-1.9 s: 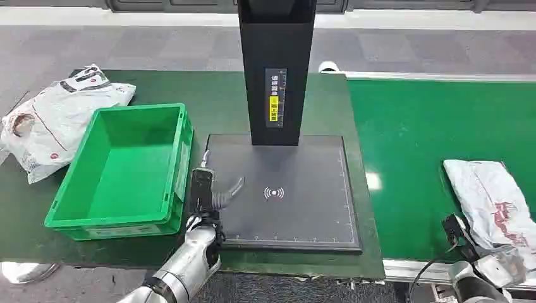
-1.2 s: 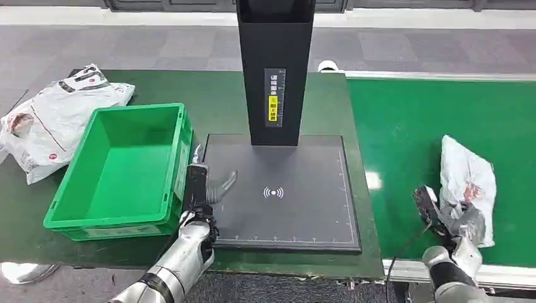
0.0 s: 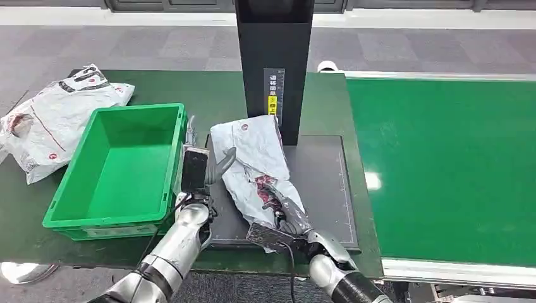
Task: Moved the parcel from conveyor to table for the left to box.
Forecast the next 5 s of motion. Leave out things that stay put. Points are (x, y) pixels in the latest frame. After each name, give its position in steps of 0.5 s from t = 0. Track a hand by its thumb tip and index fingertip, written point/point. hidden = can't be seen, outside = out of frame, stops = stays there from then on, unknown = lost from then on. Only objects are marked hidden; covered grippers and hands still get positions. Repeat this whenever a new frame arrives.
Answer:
white plastic parcel with red print: (255, 179) (259, 188) (270, 204) (257, 199) (240, 165) (218, 153) (133, 137) (90, 133) (111, 153) (130, 166) (130, 167)
white plastic parcel with red print: hidden (534, 172) (534, 176) (531, 179) (529, 182) (527, 185) (525, 187) (522, 190) (520, 193) (518, 196) (516, 198)
left robot hand: (234, 149)/(193, 116) (250, 169)/(218, 130) (275, 203)/(270, 171) (262, 191)/(252, 171) (235, 152)/(224, 134) (211, 140)/(200, 121) (129, 129)/(114, 115) (88, 126)/(71, 114) (120, 137)/(101, 119) (169, 142)/(147, 117) (210, 140)/(184, 110)
right robot hand: (270, 203)/(263, 183) (301, 190)/(333, 151) (328, 173)/(363, 144) (337, 177)/(374, 149) (341, 181)/(379, 153) (342, 182)/(379, 154) (338, 185)/(375, 158) (336, 187)/(374, 160) (337, 186)/(377, 161) (347, 180)/(391, 157) (363, 173)/(413, 148)

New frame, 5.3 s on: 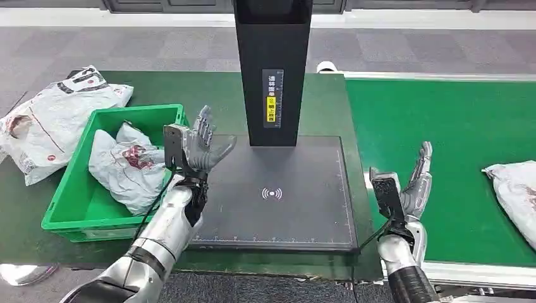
white plastic parcel with red print: (515, 199) (513, 202) (511, 204) (510, 206) (508, 207) (505, 209) (503, 210) (499, 210) (493, 209) (483, 206) (472, 204)
left robot hand: (234, 138)/(207, 106) (252, 154)/(226, 121) (253, 162)/(227, 130) (251, 169)/(223, 137) (249, 172)/(221, 140) (247, 175)/(219, 143) (245, 175)/(217, 143) (241, 174)/(212, 142) (237, 173)/(207, 142) (234, 174)/(203, 143) (230, 175)/(199, 144)
right robot hand: (372, 168)/(425, 143) (388, 175)/(444, 152) (427, 201)/(483, 181) (473, 231)/(526, 215) (483, 235)/(534, 219) (485, 232)/(533, 216) (487, 233)/(532, 218) (490, 236)/(533, 222) (486, 235)/(524, 223) (474, 231)/(504, 221) (463, 227)/(483, 218)

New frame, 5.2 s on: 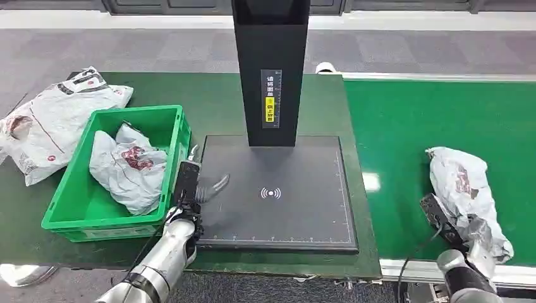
white plastic parcel with red print: (468, 203) (349, 142) (279, 167) (279, 175) (288, 189) (295, 199) (304, 209) (254, 173) (209, 113) (141, 144) (141, 144)
plump white plastic parcel: hidden hidden hidden hidden hidden hidden (533, 187) (532, 189) (529, 191) (527, 193) (525, 194)
left robot hand: (229, 175)/(198, 145) (226, 167)/(193, 136) (232, 153)/(198, 120) (234, 154)/(199, 121) (246, 171)/(216, 133) (258, 187)/(236, 147) (272, 211)/(277, 185) (239, 157)/(232, 138) (186, 97)/(170, 85) (134, 134)/(117, 119) (124, 125)/(97, 106)
right robot hand: (459, 225)/(475, 217) (354, 178)/(368, 166) (278, 204)/(281, 185) (288, 198)/(291, 178) (322, 182)/(328, 162) (343, 172)/(352, 151) (351, 168)/(360, 149) (353, 176)/(363, 160) (357, 177)/(369, 160) (360, 183)/(374, 167) (363, 187)/(376, 173)

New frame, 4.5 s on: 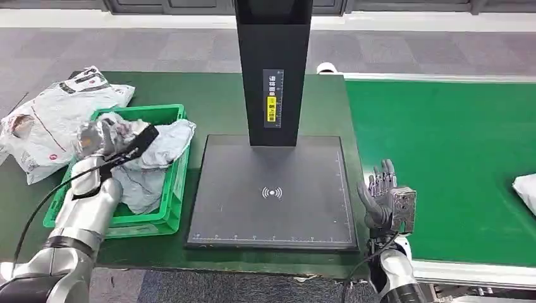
plump white plastic parcel: (527, 193) (525, 194) (522, 196) (520, 198) (518, 200) (517, 202) (514, 205) (513, 207) (510, 208) (508, 210) (505, 212)
left robot hand: (134, 134)/(117, 119) (124, 125)/(97, 106) (104, 113)/(66, 90) (111, 112)/(70, 84) (179, 131)/(148, 101) (246, 151)/(226, 118) (260, 169)/(232, 133) (260, 173)/(231, 138) (253, 173)/(224, 139) (247, 173)/(217, 140) (240, 173)/(209, 141)
right robot hand: (360, 183)/(374, 167) (363, 187)/(376, 173) (368, 189)/(378, 175) (372, 188)/(387, 168) (370, 184)/(407, 154) (368, 180)/(427, 141) (456, 199)/(527, 177) (478, 224)/(535, 221) (481, 229)/(535, 227) (483, 234)/(535, 233) (486, 239)/(534, 239)

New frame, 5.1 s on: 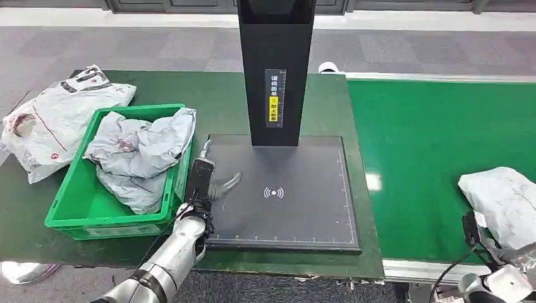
plump white plastic parcel: (504, 213) (502, 214) (498, 215) (488, 208) (457, 186) (345, 155) (293, 182) (289, 184) (285, 190) (291, 199) (293, 201)
left robot hand: (241, 172)/(210, 140) (242, 167)/(210, 135) (243, 163)/(211, 131) (239, 160)/(207, 129) (234, 156)/(201, 126) (232, 150)/(198, 119) (237, 150)/(204, 117) (228, 146)/(193, 114) (238, 151)/(203, 114) (284, 212)/(283, 165) (290, 219)/(298, 183)
right robot hand: (489, 243)/(534, 245) (493, 253)/(534, 257) (493, 259)/(533, 266) (479, 242)/(513, 245) (443, 198)/(467, 196) (337, 160)/(362, 143) (275, 198)/(298, 178) (280, 201)/(274, 174) (300, 200)/(303, 164) (342, 178)/(349, 149) (351, 173)/(360, 147)

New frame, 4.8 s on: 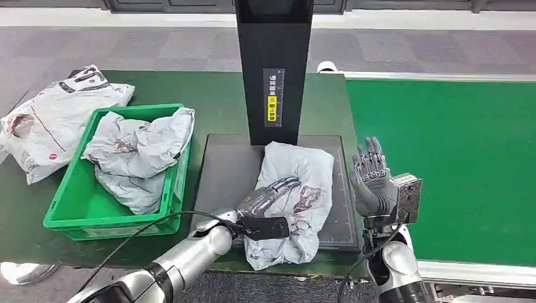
plump white plastic parcel: (291, 203) (295, 200) (239, 148) (145, 100) (119, 135) (126, 150) stops
left robot hand: (289, 226)/(299, 179) (291, 211)/(297, 187) (244, 144)/(236, 108) (140, 95)/(121, 56) (132, 133)/(118, 107) (150, 153)/(142, 131) (167, 145)/(153, 118) (186, 133)/(161, 99) (204, 120)/(168, 80) (231, 134)/(194, 96) (260, 155)/(224, 121)
right robot hand: (351, 173)/(359, 146) (352, 173)/(361, 148) (353, 179)/(364, 154) (357, 185)/(367, 162) (360, 189)/(370, 165) (352, 187)/(361, 164) (350, 178)/(366, 154) (352, 166)/(374, 141) (353, 155)/(382, 128) (347, 157)/(384, 131) (338, 162)/(384, 138)

